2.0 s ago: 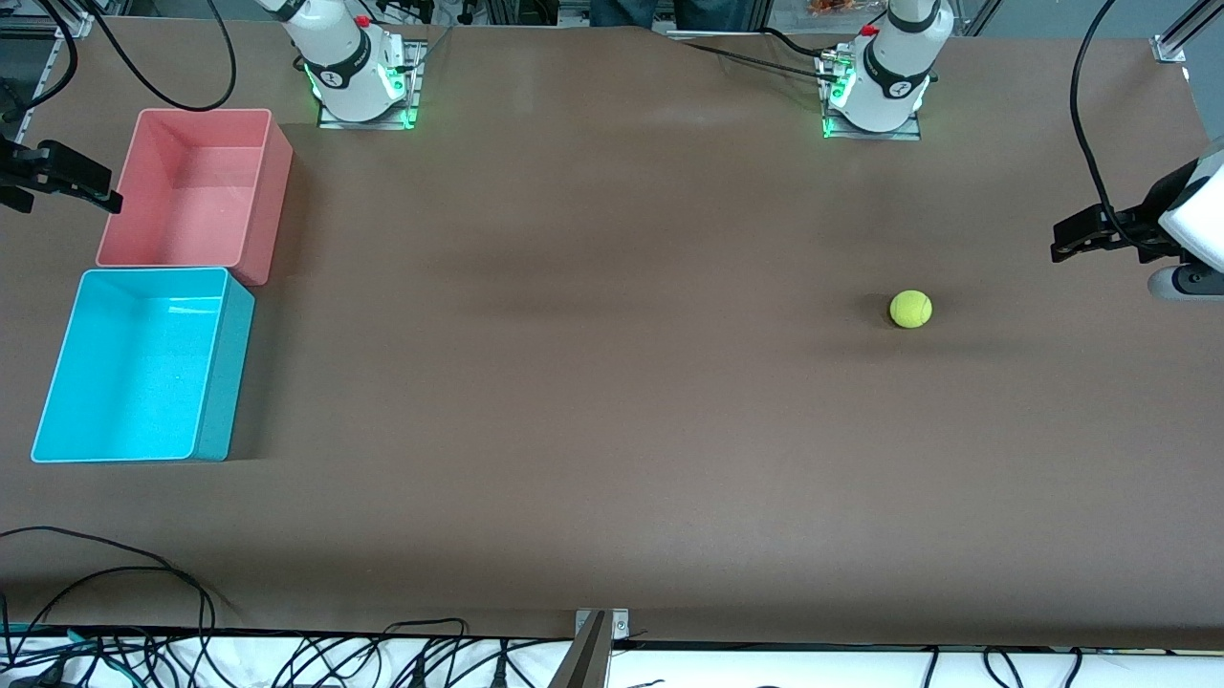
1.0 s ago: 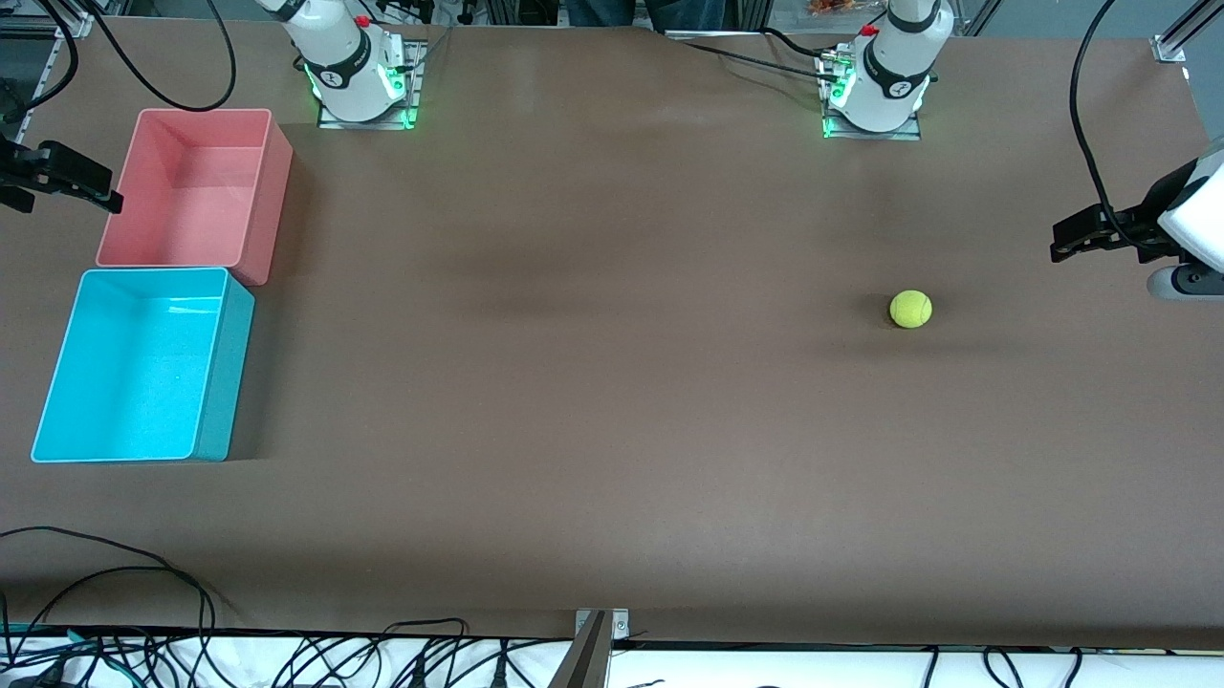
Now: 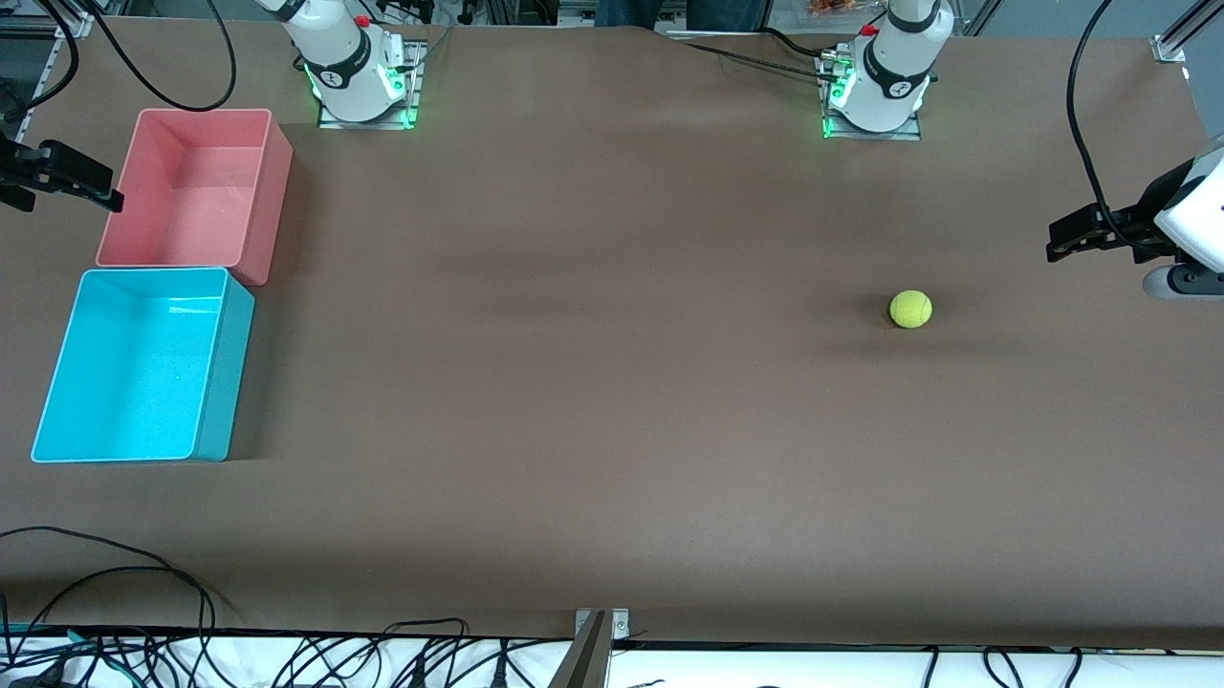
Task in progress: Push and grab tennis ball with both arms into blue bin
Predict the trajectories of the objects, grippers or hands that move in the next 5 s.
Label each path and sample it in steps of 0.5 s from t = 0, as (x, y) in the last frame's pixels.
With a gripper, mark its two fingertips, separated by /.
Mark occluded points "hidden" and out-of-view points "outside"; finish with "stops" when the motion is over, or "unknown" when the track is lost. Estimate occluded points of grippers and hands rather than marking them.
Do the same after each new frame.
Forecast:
robot's left gripper: (1053, 252)/(1134, 253) (1044, 252)/(1123, 254) (1044, 255)/(1122, 258) (1044, 256)/(1122, 258) (1044, 256)/(1122, 258) (1044, 256)/(1122, 259) (1044, 256)/(1122, 259) (1044, 256)/(1122, 259) (1044, 257)/(1122, 259) (1044, 260)/(1120, 262) (1057, 268)/(1083, 267)

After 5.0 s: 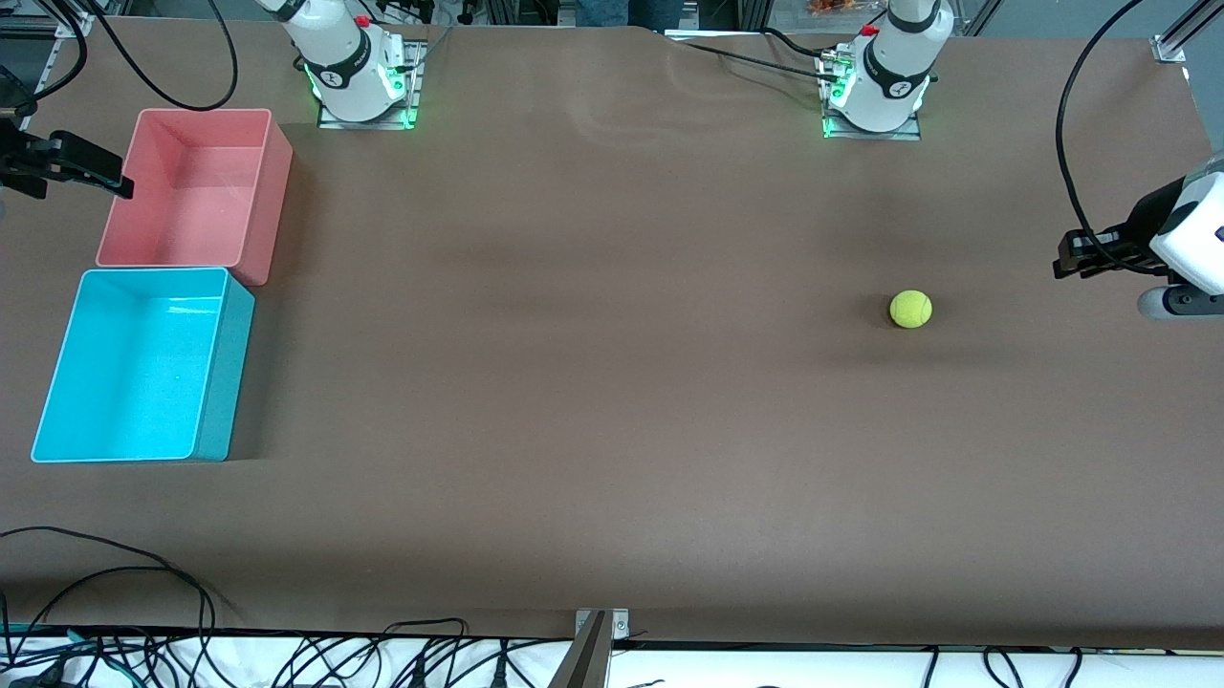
yellow-green tennis ball: (910, 308) (910, 308) (910, 308) (910, 308) (910, 308) (910, 308) (910, 308) (879, 310) (803, 315) (632, 323) (477, 329)
robot's left gripper: (1057, 268)/(1083, 267) (1068, 269)/(1069, 268) (1087, 270)/(1087, 269) (1020, 296)/(1020, 296) (965, 297)/(965, 297) (949, 304)/(949, 304) (989, 297)/(989, 296) (1009, 295)/(1009, 295) (856, 293)/(856, 293) (922, 310)/(922, 309) (990, 334)/(990, 334)

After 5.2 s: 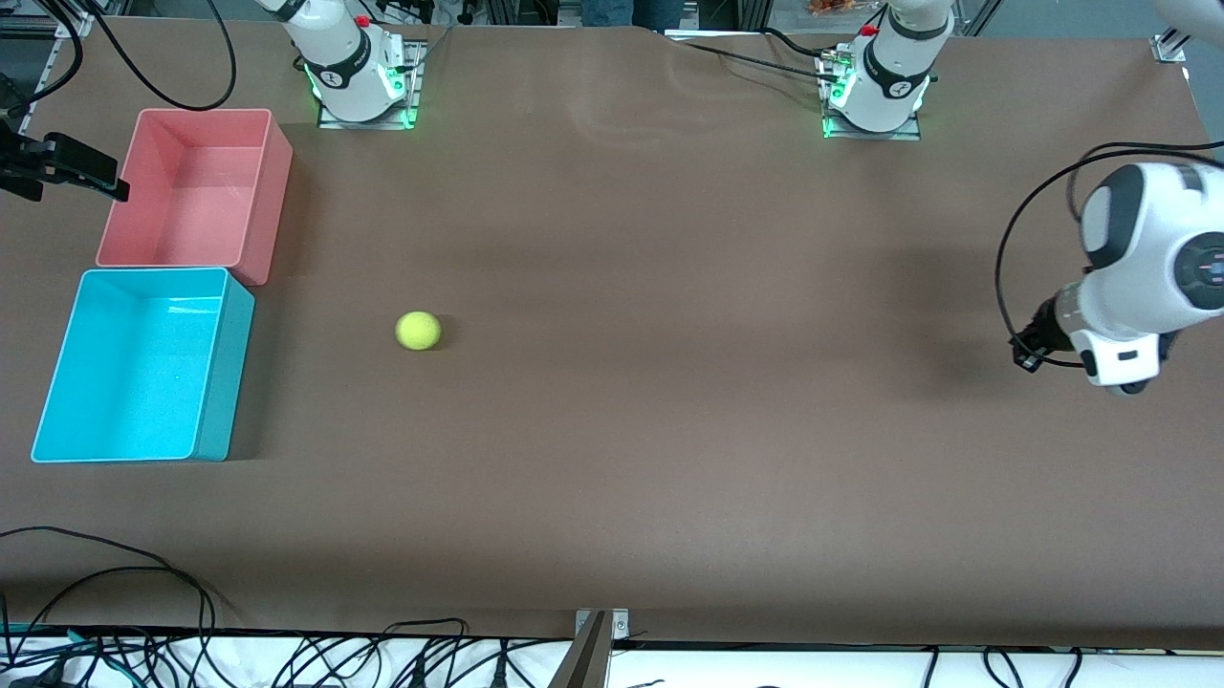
yellow-green tennis ball: (417, 331) (295, 333) (293, 333) (291, 333) (304, 337) (317, 342) (314, 347) (255, 345) (171, 314) (179, 307) (199, 308)
robot's left gripper: (1017, 339)/(1017, 339) (1065, 336)/(1065, 336) (1087, 317)/(1100, 317) (1065, 314)/(1132, 316) (1076, 314)/(1158, 316) (1114, 306)/(1192, 304) (1117, 305)/(1195, 302) (1109, 304)/(1191, 300) (1091, 278)/(1171, 273) (1064, 265)/(1142, 262) (1071, 266)/(1150, 262)
robot's right gripper: (46, 198)/(123, 198) (66, 215)/(141, 214) (164, 277)/(228, 277) (262, 287)/(319, 292) (268, 307)/(323, 309) (284, 331)/(336, 331) (299, 340)/(335, 340) (242, 346)/(282, 342) (145, 311)/(185, 305) (153, 301)/(200, 294) (134, 310)/(185, 301)

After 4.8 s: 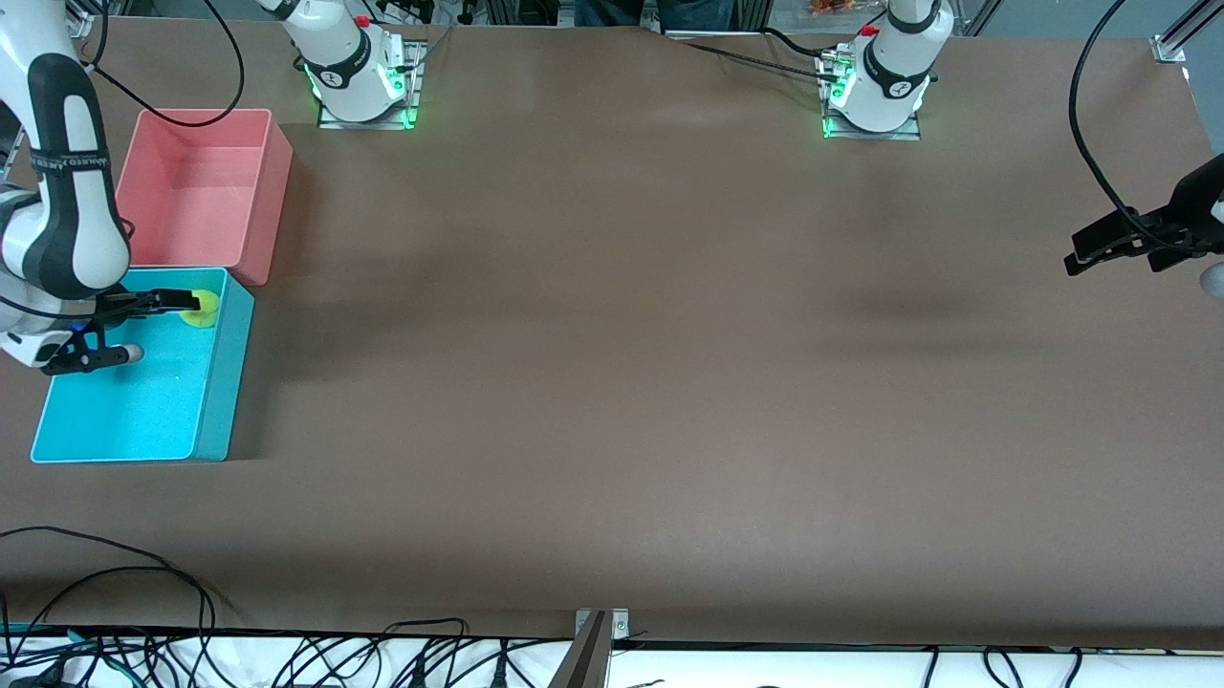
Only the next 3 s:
robot's right gripper: (148, 310)/(197, 302) (82, 297)/(138, 286) (39, 265)/(109, 247) (35, 221)/(113, 209) (42, 217)/(120, 205) stops

